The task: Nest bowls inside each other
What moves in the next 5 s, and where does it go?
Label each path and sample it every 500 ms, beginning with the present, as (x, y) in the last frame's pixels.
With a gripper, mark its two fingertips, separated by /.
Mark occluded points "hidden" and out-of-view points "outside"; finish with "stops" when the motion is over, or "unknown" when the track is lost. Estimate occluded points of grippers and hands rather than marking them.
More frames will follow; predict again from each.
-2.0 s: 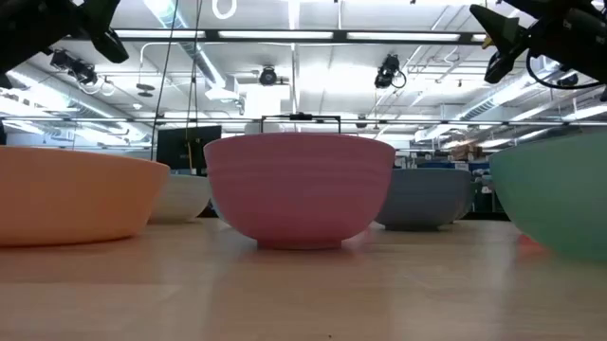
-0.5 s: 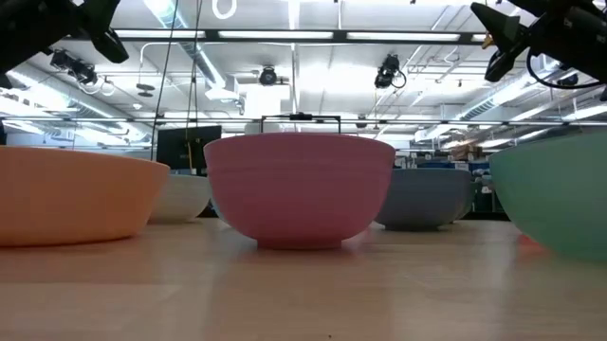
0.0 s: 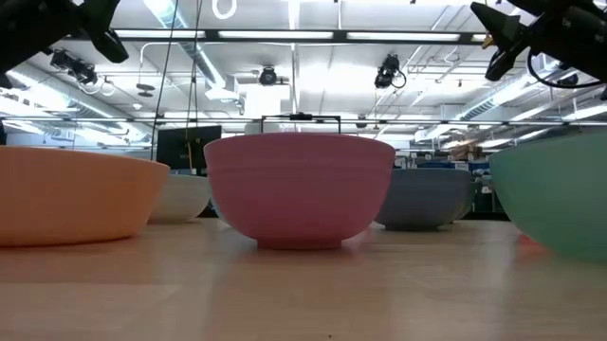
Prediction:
light green bowl: (565, 194) (565, 194) (565, 194) (565, 194) (565, 194) (565, 194) (565, 194) (564, 194) (563, 194) (563, 194) (525, 158)
robot's left gripper: outside outside (193, 44)/(193, 35) (216, 88)/(215, 79) (228, 126)/(225, 126) (226, 144)/(222, 147) (231, 139)/(227, 141) (262, 86)/(261, 85) (264, 82)/(263, 80) (260, 86)/(259, 84) (239, 104)/(237, 103)
robot's right gripper: outside/(472, 5) outside/(464, 14) (419, 29)/(417, 41) (426, 25)/(422, 49) (526, 35)/(518, 70) outside (603, 159)/(584, 172) (546, 163)/(526, 168) (555, 150)/(524, 160) (559, 225)/(532, 222) (481, 164)/(480, 164)

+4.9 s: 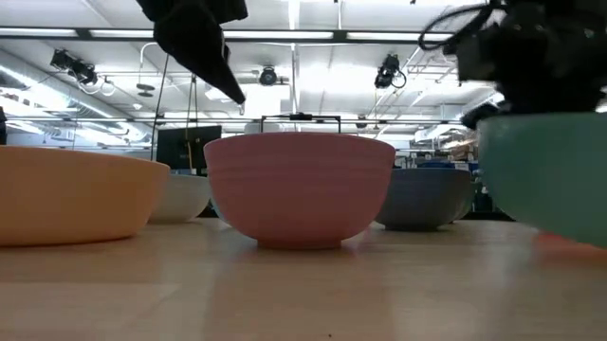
light green bowl: (556, 177) (400, 83) (301, 62) (266, 104) hidden hidden hidden hidden hidden hidden hidden
robot's left gripper: (243, 101)/(241, 100) (234, 104)/(232, 102) (203, 24)/(203, 13) (195, 24)/(197, 10) (194, 32)/(197, 19) (146, 56)/(145, 42) (134, 50)/(133, 35) (135, 50)/(134, 35) stops
robot's right gripper: (509, 185)/(508, 185) (359, 57)/(359, 57) (309, 85)/(309, 85) (277, 129)/(277, 129) (292, 153)/(295, 154) (289, 146)/(299, 151) (300, 149)/(308, 151) (308, 158)/(310, 158) (306, 166)/(306, 166) (302, 163)/(302, 163) (299, 162)/(300, 162)

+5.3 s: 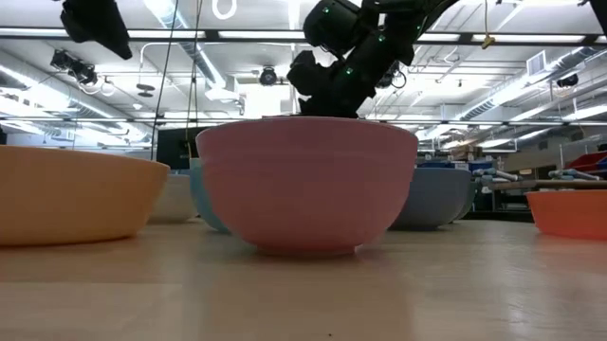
light orange bowl: (68, 195) (68, 195) (68, 195) (68, 195) (68, 195) (68, 195) (68, 195) (68, 195) (68, 195) (81, 138) (96, 67)
robot's left gripper: (130, 57)/(129, 43) (131, 66)/(130, 53) (131, 65)/(130, 53) (132, 64)/(131, 52) (133, 64)/(132, 51) (133, 64)/(132, 51) (88, 87)/(84, 73) (50, 156)/(44, 150) (54, 164)/(53, 159) (49, 199)/(50, 196) (102, 127)/(102, 127)
robot's right gripper: (291, 155)/(297, 159) (295, 128)/(304, 133) (306, 138)/(312, 141) (311, 147)/(317, 150) (315, 150)/(322, 153) (313, 164)/(320, 167) (314, 86)/(320, 92) outside outside/(366, 8) stops

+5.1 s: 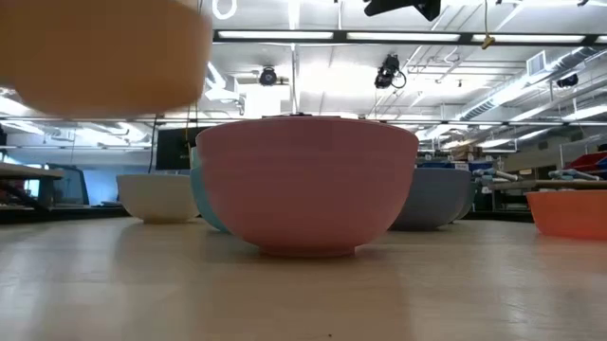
light orange bowl: (100, 53) (237, 66) (239, 150) (245, 155) (250, 160) (251, 161) (251, 161) (251, 161) (251, 161) (254, 161) (257, 162)
grey bowl: (417, 199) (417, 199) (417, 199) (417, 199) (417, 199) (417, 199) (417, 199) (425, 194) (434, 189) (378, 162) (307, 130)
robot's left gripper: (123, 86)/(123, 86) (226, 71)/(227, 71) (237, 141)/(238, 141) (243, 137)/(248, 134) (208, 77)/(213, 65) (186, 43)/(190, 24) (149, 69)/(154, 62) (127, 80)/(128, 80) (113, 139)/(104, 149) (113, 138)/(106, 148) (114, 135)/(110, 145)
robot's right gripper: (364, 1)/(366, 12) (362, 11)/(365, 21) (365, 16)/(368, 25) (384, 40)/(387, 47) (416, 108)/(418, 112) (419, 139)/(421, 147) (434, 168)/(434, 174) (445, 190)/(445, 192) (431, 180)/(431, 180) (342, 46)/(342, 46) (270, 59)/(270, 59)

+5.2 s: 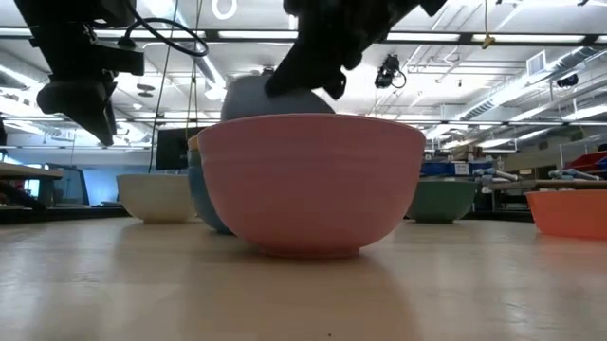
grey bowl: (279, 117) (270, 151) (268, 157) stops
cream bowl: (164, 198) (164, 198) (164, 198) (164, 198) (164, 198) (166, 197) (205, 127) (249, 95) (251, 103) (259, 126) (267, 145)
robot's left gripper: (115, 133)/(111, 144) (115, 135)/(112, 146) (119, 155)/(108, 161) (159, 149)/(145, 154) (154, 179)/(141, 180) (152, 197)/(152, 197) (192, 133)/(192, 133) (248, 77)/(248, 77) (238, 95)/(237, 93) (231, 89)/(224, 77) (200, 49)/(194, 37)
robot's right gripper: (269, 92)/(270, 93) (271, 58)/(272, 68) outside outside/(318, 3) outside/(318, 5) outside/(319, 7) (331, 22)/(333, 32) (367, 68)/(371, 72) (367, 68)/(372, 73) (387, 100)/(392, 101) (404, 157)/(410, 158)

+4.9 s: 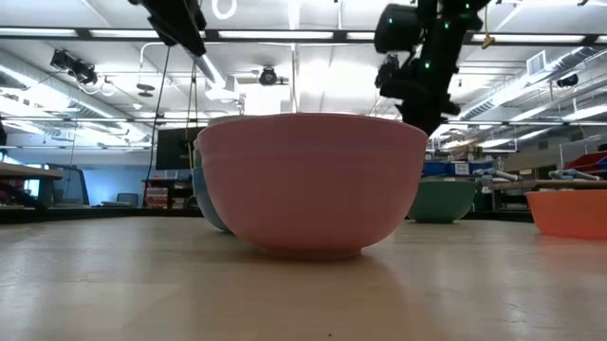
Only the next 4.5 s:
dark green bowl: (437, 201) (437, 201) (437, 201) (441, 197) (378, 97) (315, 71) (295, 81) (277, 98) (273, 101) (275, 106)
robot's left gripper: (204, 54)/(197, 42) (201, 48)/(196, 36) (202, 48)/(197, 36) (202, 53)/(198, 44) (177, 63)/(172, 54) (169, 63)/(163, 54) (146, 54)/(138, 43) (171, 19)/(163, 1) outside outside
robot's right gripper: (405, 151)/(411, 151) (408, 169)/(418, 170) (419, 189)/(428, 189) (424, 197)/(425, 197) (365, 74)/(365, 74) (292, 19)/(292, 19) (281, 43)/(282, 45) (286, 23)/(291, 42) (304, 42)/(310, 54) (313, 87)/(320, 96)

